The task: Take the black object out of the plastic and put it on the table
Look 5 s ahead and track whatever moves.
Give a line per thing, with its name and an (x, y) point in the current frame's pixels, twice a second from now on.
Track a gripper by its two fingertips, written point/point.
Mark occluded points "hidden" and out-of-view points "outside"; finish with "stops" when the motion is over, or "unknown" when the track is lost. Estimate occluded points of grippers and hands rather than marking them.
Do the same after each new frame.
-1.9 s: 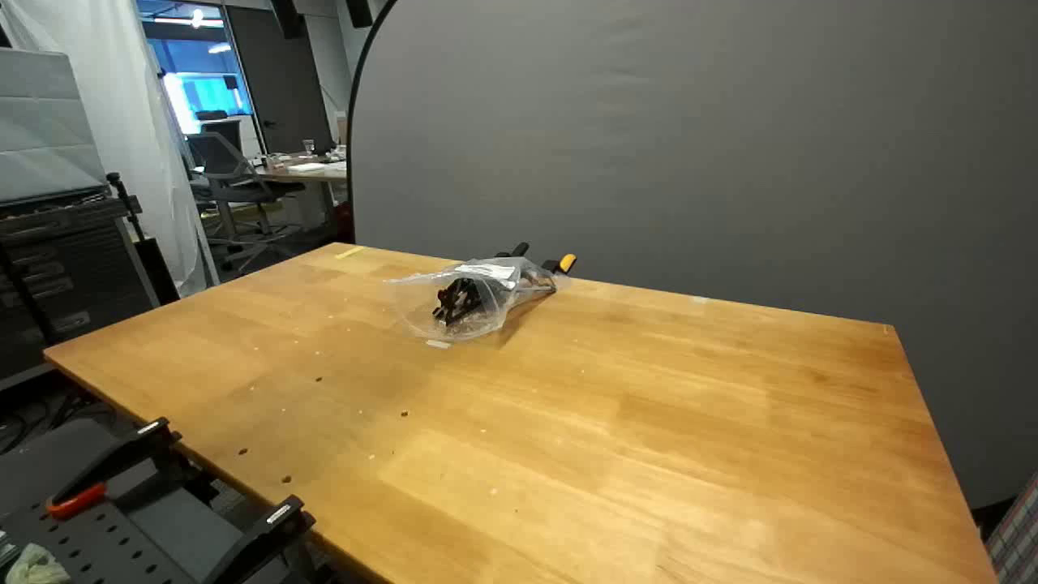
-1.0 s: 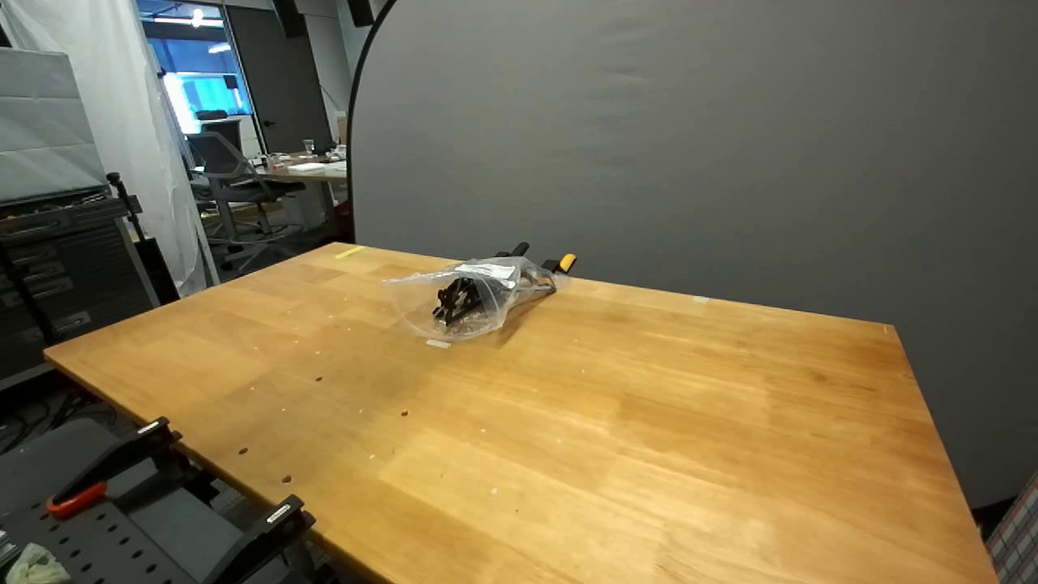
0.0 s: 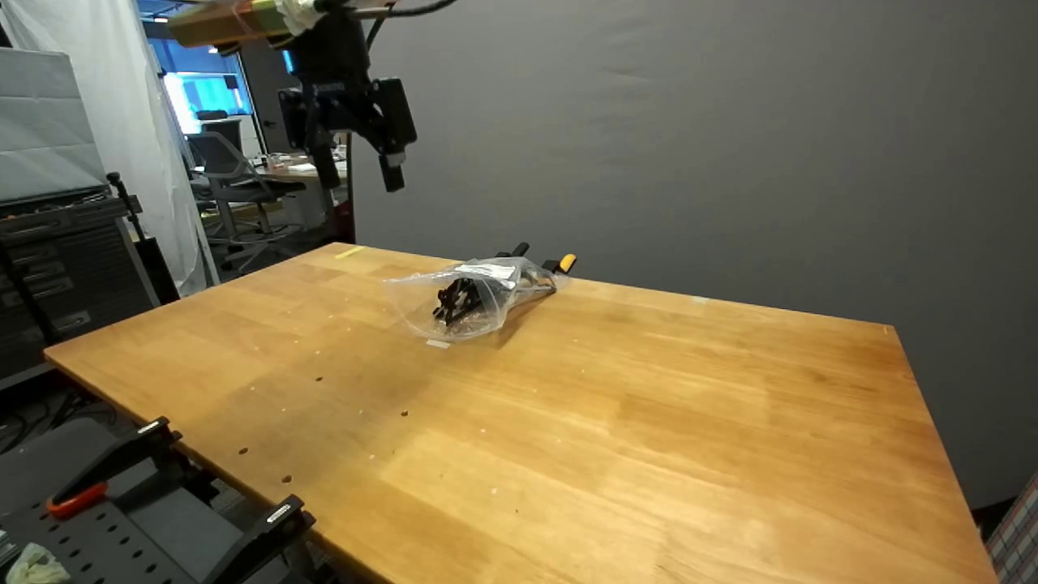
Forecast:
black cable harness: (472, 295) (472, 295) (472, 295) (472, 295) (472, 296) (472, 298) (472, 299) (471, 299) (461, 296) (428, 301) (394, 305)
gripper: (397, 190)/(336, 190) (422, 264)/(366, 259) (436, 323)/(383, 314) (462, 333)/(411, 326) (485, 317)/(436, 310) (498, 306)/(452, 295) (497, 297)/(462, 286) (486, 299)/(477, 296) (475, 293)/(472, 292) (437, 288)/(434, 287) (372, 223)/(370, 223)

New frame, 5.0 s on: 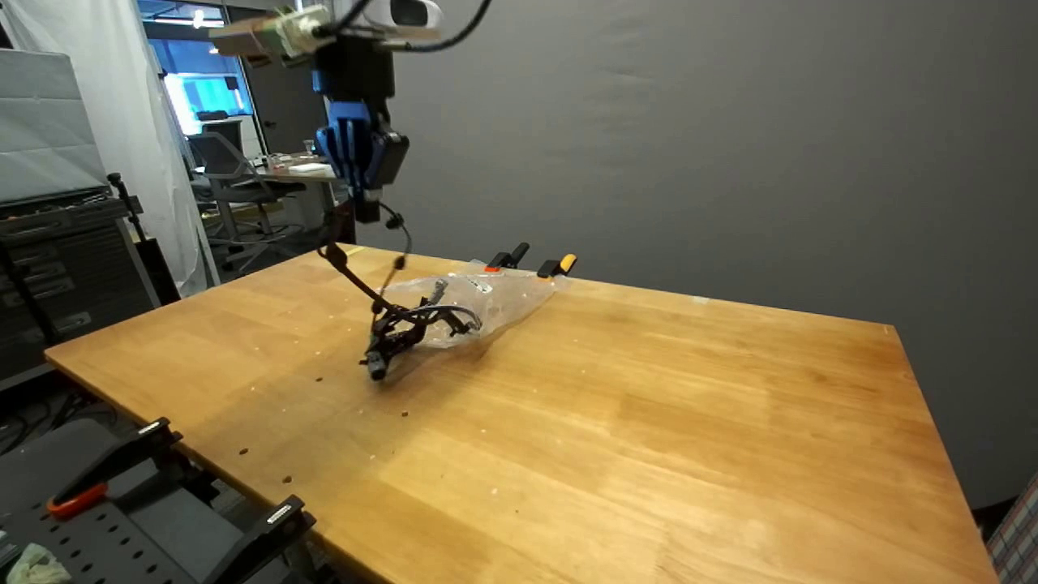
black cable harness: (394, 305) (333, 275) (336, 268) (334, 283) (337, 300) (349, 316) (347, 321) (334, 321) (336, 320) (347, 319) (357, 318)
gripper: (372, 223)/(370, 223) (320, 107)/(318, 107) (294, 71)/(293, 71) (289, 109)/(287, 108) (317, 196)/(315, 195) (361, 246)/(359, 245) (366, 269)/(363, 269) (316, 268)/(313, 268) (326, 268)/(324, 268) (373, 255)/(352, 259) (404, 217)/(362, 228)

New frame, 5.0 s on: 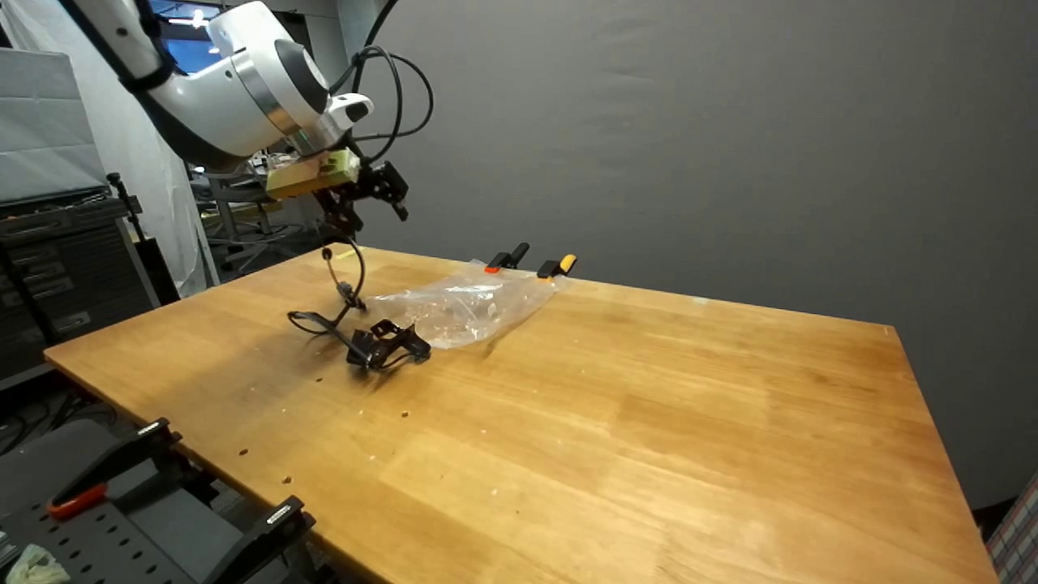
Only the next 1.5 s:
black cable harness: (357, 318) (379, 323) stops
gripper: (404, 217)/(362, 228) (437, 157)/(397, 172) (447, 138)/(407, 158) (443, 96)/(407, 129)

